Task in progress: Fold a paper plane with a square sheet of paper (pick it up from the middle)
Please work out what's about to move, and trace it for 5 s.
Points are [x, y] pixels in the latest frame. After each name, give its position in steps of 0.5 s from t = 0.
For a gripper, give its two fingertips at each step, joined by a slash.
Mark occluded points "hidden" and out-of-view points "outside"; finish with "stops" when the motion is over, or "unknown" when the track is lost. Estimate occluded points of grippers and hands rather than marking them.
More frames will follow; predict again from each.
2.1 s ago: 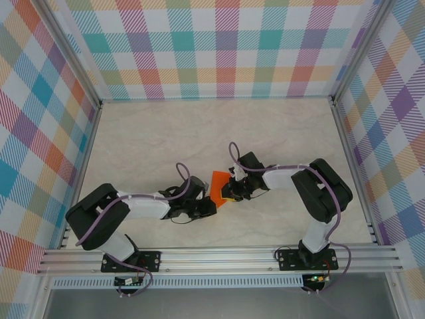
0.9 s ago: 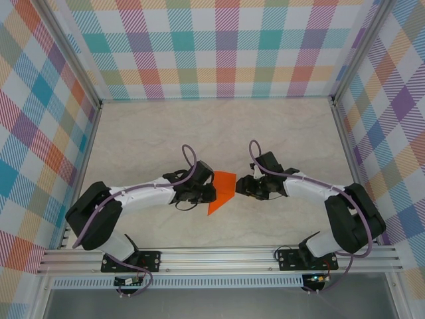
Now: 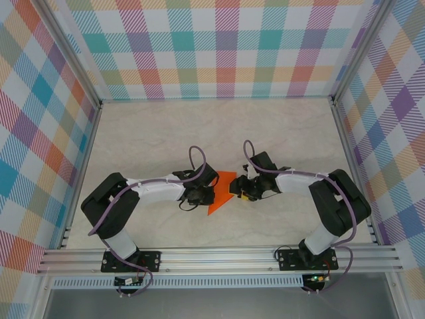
robot's left gripper: [207, 199]/[209, 199] [207, 199]/[209, 199] [201, 199]/[209, 199] [206, 207]/[217, 211] [215, 203]/[225, 207] [211, 201]/[217, 204] [210, 204]/[214, 205] [213, 206]/[213, 206] stops
robot's right gripper: [229, 192]/[238, 196] [224, 190]/[231, 193] [225, 192]/[227, 193] [226, 193]/[228, 193] [225, 192]/[227, 193] [224, 189]/[226, 190] [223, 187]/[225, 188] [223, 188]/[226, 189] [226, 182]/[233, 185] [225, 189]/[229, 190] [214, 190]/[216, 191]

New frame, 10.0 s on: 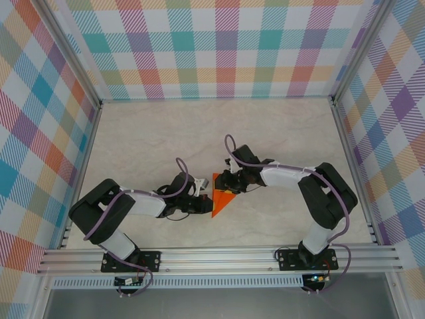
robot's left gripper: [214, 208]/[214, 208] [216, 208]/[216, 208] [216, 208]/[216, 208] [216, 208]/[216, 208] [216, 208]/[216, 208] [216, 208]/[216, 208] [216, 208]/[216, 208] [216, 208]/[216, 208] [216, 209]/[217, 208] [216, 211]/[216, 211] [212, 219]/[214, 219]

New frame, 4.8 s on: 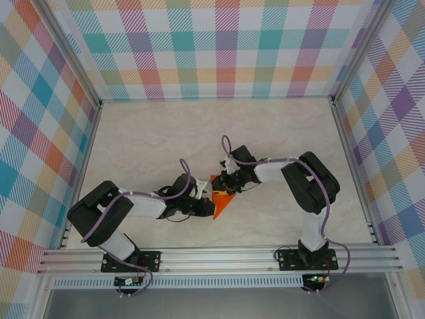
robot's left gripper: [216, 212]/[216, 212] [204, 214]/[208, 214] [212, 204]/[215, 203] [221, 204]/[223, 204] [219, 208]/[222, 208] [219, 210]/[221, 210] [218, 214]/[220, 214] [215, 220]/[217, 219] [208, 215]/[212, 215] [223, 205]/[226, 205] [216, 209]/[218, 209]

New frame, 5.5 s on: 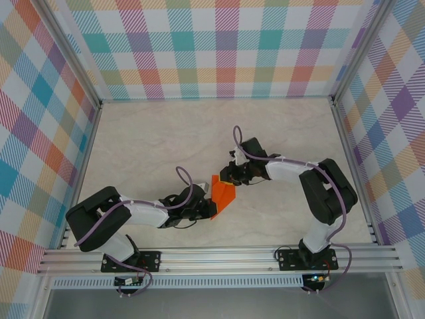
robot's left gripper: [215, 210]/[216, 210] [215, 210]/[216, 210] [215, 210]/[215, 210] [215, 210]/[215, 210] [215, 210]/[215, 210] [214, 211]/[214, 211] [214, 211]/[215, 211] [214, 212]/[214, 212] [205, 215]/[210, 215] [211, 217]/[216, 216] [210, 215]/[214, 214]
robot's right gripper: [219, 181]/[221, 182] [213, 198]/[215, 198] [213, 194]/[216, 195] [216, 187]/[219, 188] [221, 177]/[223, 178] [226, 169]/[228, 170] [227, 169]/[229, 169] [217, 193]/[219, 194] stops

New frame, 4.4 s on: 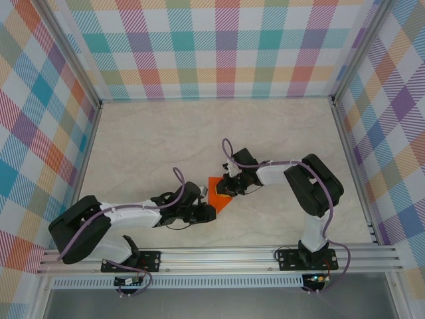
robot's left gripper: [211, 216]/[216, 216] [210, 215]/[215, 214] [212, 212]/[216, 211] [209, 217]/[214, 216] [202, 219]/[207, 218] [217, 208]/[221, 207] [209, 217]/[213, 216] [206, 217]/[210, 215] [213, 215]/[217, 214] [208, 219]/[213, 218] [204, 219]/[208, 218]

